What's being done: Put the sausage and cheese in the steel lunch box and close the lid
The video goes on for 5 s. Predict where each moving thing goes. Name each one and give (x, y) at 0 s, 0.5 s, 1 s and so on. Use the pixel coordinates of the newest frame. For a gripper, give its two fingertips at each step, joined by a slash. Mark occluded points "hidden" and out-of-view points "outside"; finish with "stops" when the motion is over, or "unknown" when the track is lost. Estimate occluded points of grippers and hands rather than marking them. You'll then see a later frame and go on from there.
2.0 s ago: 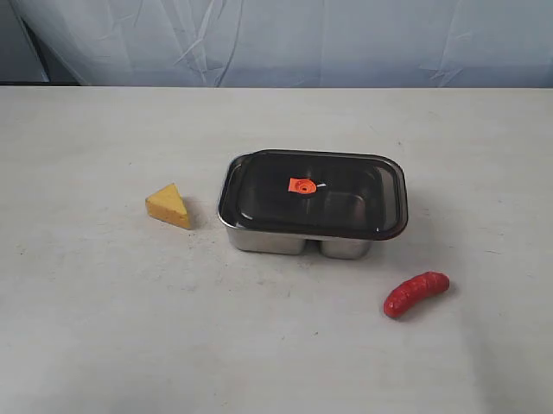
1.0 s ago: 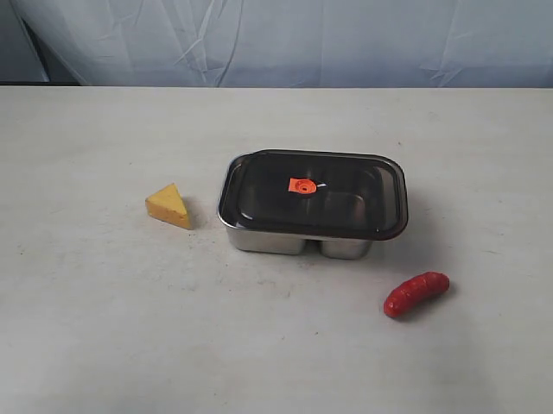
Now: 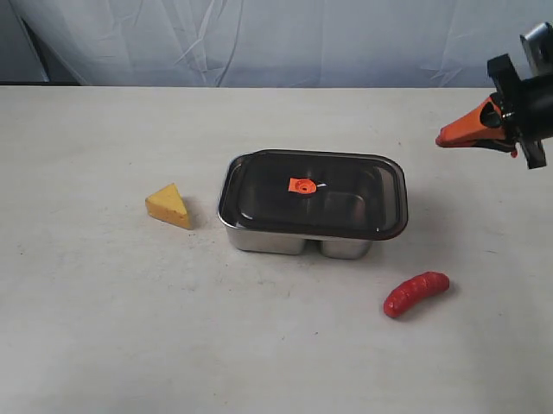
translucent lid with orange seal: (316, 194) (316, 194) (316, 194) (315, 193) (347, 135) (475, 81) (415, 123) (430, 143) (430, 159) (429, 172) (429, 172)
robot's right gripper: (441, 139)/(441, 139) (422, 156)/(432, 174) (394, 192)/(404, 209) (386, 201)/(392, 210) (412, 122)/(416, 129) (512, 76)/(524, 73) (446, 126)/(450, 113) (449, 157)/(453, 144) (457, 187)/(471, 154) (443, 221)/(484, 213) (406, 275)/(450, 291)

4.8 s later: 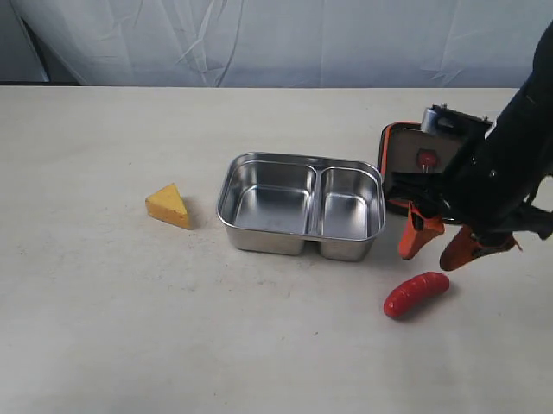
red sausage: (416, 292) (416, 292) (416, 292) (429, 305) (381, 206) (336, 135) (308, 178) (279, 221) (276, 219) stops
robot's right gripper: (403, 252)/(446, 262) (396, 261)/(434, 285) (397, 272)/(433, 298) (416, 293)/(441, 309) (416, 216)/(443, 232) (297, 123)/(323, 131) (259, 153)/(295, 158) (172, 155)/(203, 131) (157, 198)/(184, 175) (165, 221)/(190, 199) (170, 220)/(188, 205)

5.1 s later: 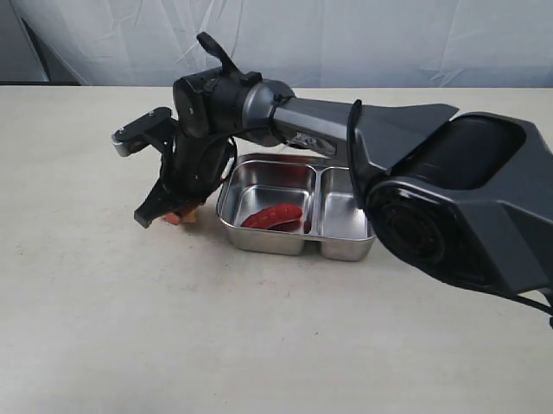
translucent lid with orange seal: hidden (429, 172) (429, 172) (429, 172) (429, 172) (429, 172) (429, 172) (431, 165) (437, 174) (451, 124) (465, 72)
yellow cheese wedge: (176, 205) (156, 108) (258, 119) (372, 148) (351, 204) stops
robot's right gripper: (169, 214)/(187, 199) (145, 114)/(169, 98) (270, 152)/(297, 136) (369, 174)/(395, 166) (390, 169)/(427, 163) (466, 196)/(504, 197) (458, 193)/(493, 193) (478, 200)/(484, 200) (486, 199)/(489, 199) (504, 147)/(506, 147) (529, 103)/(532, 104)

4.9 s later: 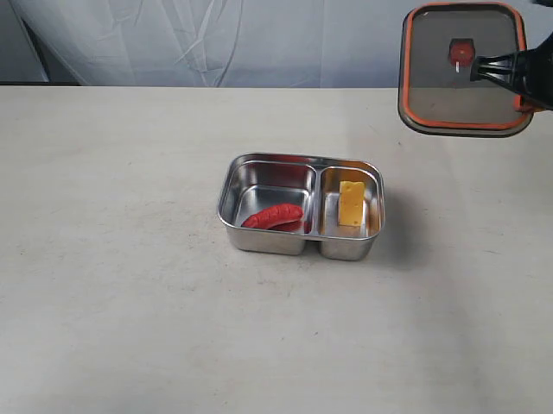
translucent lid with orange seal: (465, 70) (465, 81) (410, 87) (345, 114) (292, 138) (238, 148) (200, 136) (206, 117) (237, 129) (269, 150) (287, 166)
robot's left gripper: outside outside outside (95, 144)/(95, 143) (168, 153)/(179, 130) (165, 153)/(178, 137) (164, 143)/(170, 141) (133, 100)/(145, 106) (221, 131)/(224, 145) (287, 139)/(287, 153) (292, 160)/(290, 172)
robot's right gripper: (525, 103)/(527, 103) (529, 135)/(531, 136) (482, 131)/(485, 131) (424, 158)/(426, 158) (386, 176)/(389, 175) (335, 188)/(337, 187) (319, 183)/(357, 170) (442, 156)/(486, 141) (547, 154)/outside outside outside

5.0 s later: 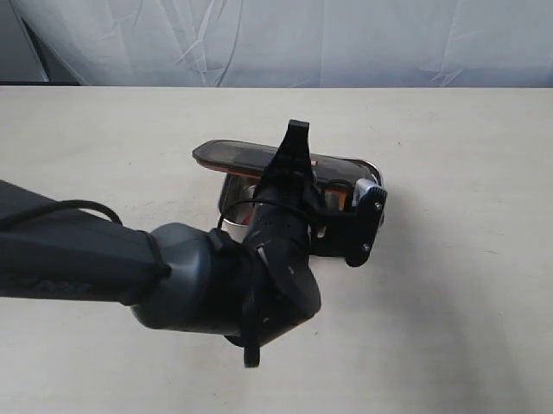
translucent lid with orange seal: (287, 166) (297, 175) (299, 185) (299, 193) (299, 197) stops
robot's left gripper: (292, 160)/(290, 172) (307, 175)/(305, 186) (319, 171)/(311, 210) (304, 174)/(294, 216) (306, 194)/(298, 238) (290, 199)/(285, 244) (293, 205)/(288, 251) (270, 237)/(271, 246) (178, 226)/(178, 226) (159, 242)/(159, 242) (185, 243)/(185, 243)
robot's right gripper: outside outside outside outside outside outside outside outside (507, 263)/(507, 263) (352, 270)/(352, 270) (330, 284)/(330, 284)

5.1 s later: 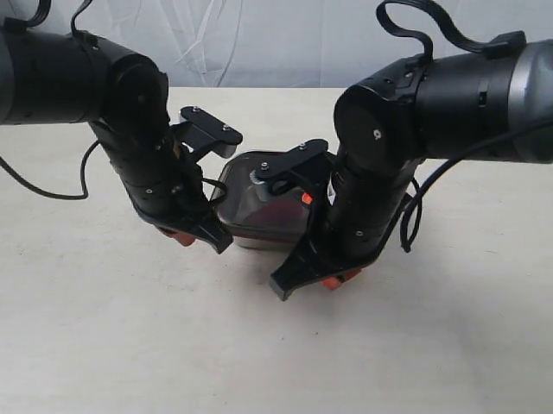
translucent lid with orange seal: (299, 198) (300, 197) (301, 195) (301, 193) (303, 190) stops
robot's left gripper: (189, 236)/(189, 236) (199, 228)/(199, 228) (202, 217)/(203, 217) (194, 230)/(194, 231) (204, 231)/(204, 232) (201, 234)/(201, 234) (195, 232)/(195, 233) (201, 214)/(201, 214) (234, 176)/(234, 176) (236, 196)/(236, 196) (238, 196)/(238, 197)
robot's right gripper: (330, 279)/(330, 279) (343, 260)/(343, 260) (357, 249)/(357, 249) (356, 247)/(356, 247) (363, 232)/(363, 232) (358, 222)/(358, 222) (373, 225)/(373, 225) (415, 176)/(415, 176) (382, 144)/(382, 144) (371, 144)/(371, 144) (359, 184)/(359, 184)

